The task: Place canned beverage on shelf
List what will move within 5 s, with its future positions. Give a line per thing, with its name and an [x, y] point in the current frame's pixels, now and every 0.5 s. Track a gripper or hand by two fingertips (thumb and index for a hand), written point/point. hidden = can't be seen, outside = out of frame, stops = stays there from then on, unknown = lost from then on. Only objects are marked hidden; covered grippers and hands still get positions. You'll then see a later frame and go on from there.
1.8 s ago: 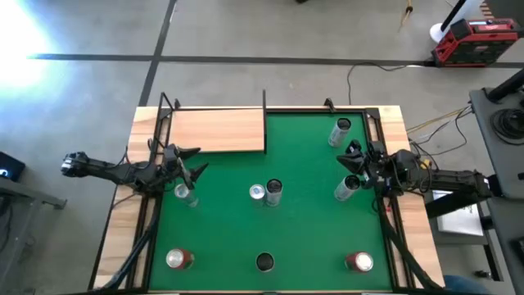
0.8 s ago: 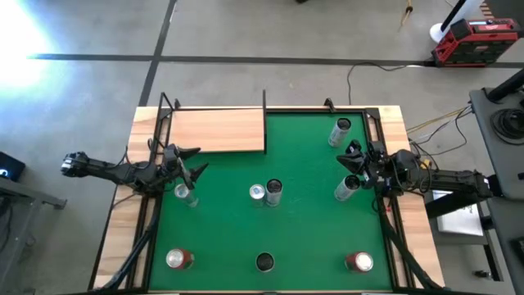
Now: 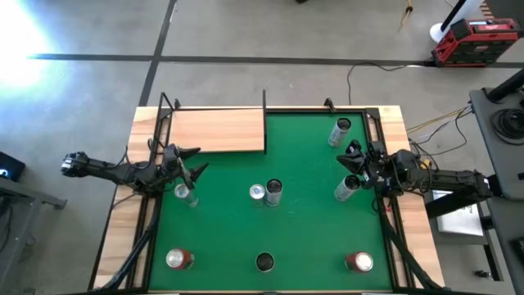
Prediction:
robot's left gripper: [201, 149]/[208, 163] [201, 149]/[208, 163] [201, 149]/[208, 163] [201, 149]/[208, 163] [201, 149]/[208, 163] [201, 149]/[208, 163] [200, 149]/[208, 162] [194, 140]/[203, 153] [185, 128]/[197, 140] [184, 139]/[201, 144] [182, 163]/[201, 163]

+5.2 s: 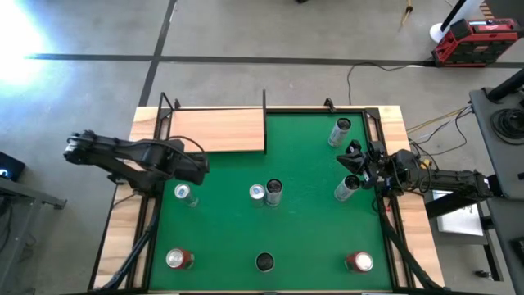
slim silver and blue can: [186, 195] [186, 195] [186, 195] [186, 195] [186, 195] [187, 194] hidden hidden hidden [192, 186] hidden
robot's left gripper: [180, 172]/[200, 169] [175, 188]/[194, 180] [171, 195]/[192, 184] [174, 197]/[195, 186] [178, 198]/[195, 190] [185, 194]/[196, 189] [182, 194]/[192, 185] [181, 194]/[185, 182] [190, 193]/[192, 180] [190, 188]/[190, 176] [195, 181]/[193, 169]

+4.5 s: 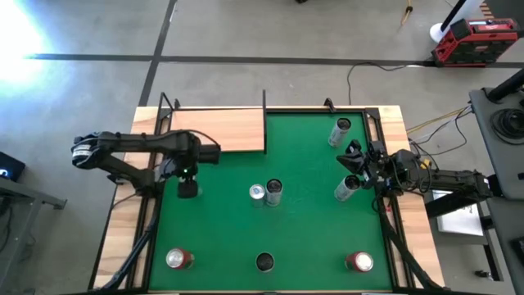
slim silver and blue can: [192, 186] hidden hidden hidden [200, 165] [200, 165] [199, 165] [199, 165] [197, 166] stops
robot's left gripper: [190, 188]/[190, 176] [195, 181]/[193, 169] [203, 170]/[201, 159] [203, 171]/[200, 160] [198, 168]/[202, 150] [201, 169]/[210, 150] [189, 164]/[211, 159] [183, 155]/[204, 160] [185, 150]/[204, 160] [191, 154]/[204, 159] [189, 162]/[201, 160]

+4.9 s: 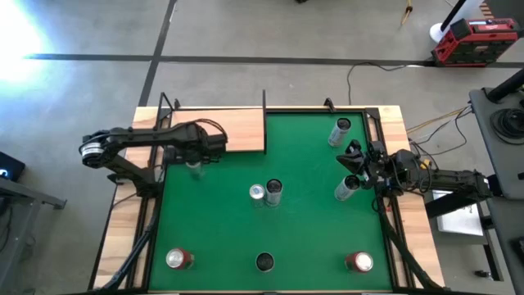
slim silver and blue can: [195, 169] [196, 169] [197, 170] [197, 170] [197, 170] [200, 170] [205, 169] [212, 167] [213, 166] [213, 166] hidden
robot's left gripper: [188, 161]/[200, 160] [193, 168]/[203, 160] [189, 173]/[196, 163] [188, 173]/[195, 163] [188, 174]/[196, 164] [190, 176]/[198, 166] [200, 172]/[206, 162] [205, 172]/[211, 162] [204, 169]/[214, 157] [201, 166]/[220, 157] [204, 164]/[225, 161]

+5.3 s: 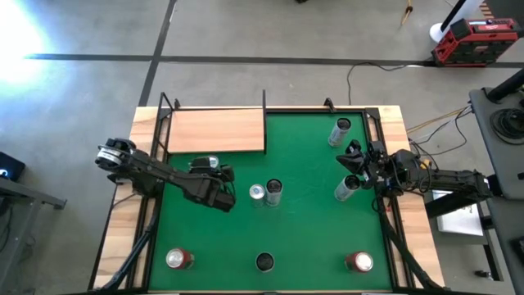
gloved human hand: outside outside outside outside outside outside outside [182, 293]/[171, 285] [180, 291]/[168, 282] [176, 285]/[165, 276] [177, 282]/[166, 273]
robot's left gripper: [204, 167]/[224, 165] [205, 164]/[224, 164] [208, 157]/[222, 159] [212, 159]/[223, 161] [204, 144]/[215, 145] [182, 127]/[195, 126] [176, 118]/[187, 113] [180, 109]/[190, 104] [176, 105]/[186, 101] stops

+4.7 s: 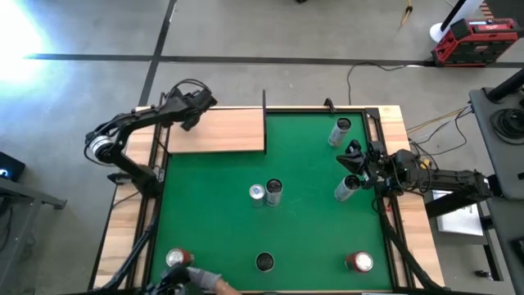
gloved human hand: [175, 283]/[164, 274] [178, 282]/[167, 272] [178, 285]/[168, 275] [181, 287]/[171, 279] [183, 289]/[173, 281] outside outside outside outside outside outside
robot's left gripper: [172, 104]/[181, 98] [174, 104]/[183, 99] [174, 107]/[184, 102] [175, 115]/[186, 109] [175, 119]/[191, 112] [185, 137]/[202, 129] [198, 158]/[218, 153] [195, 190]/[216, 186] [185, 226]/[207, 218] [171, 240]/[196, 231] [162, 257]/[185, 245]

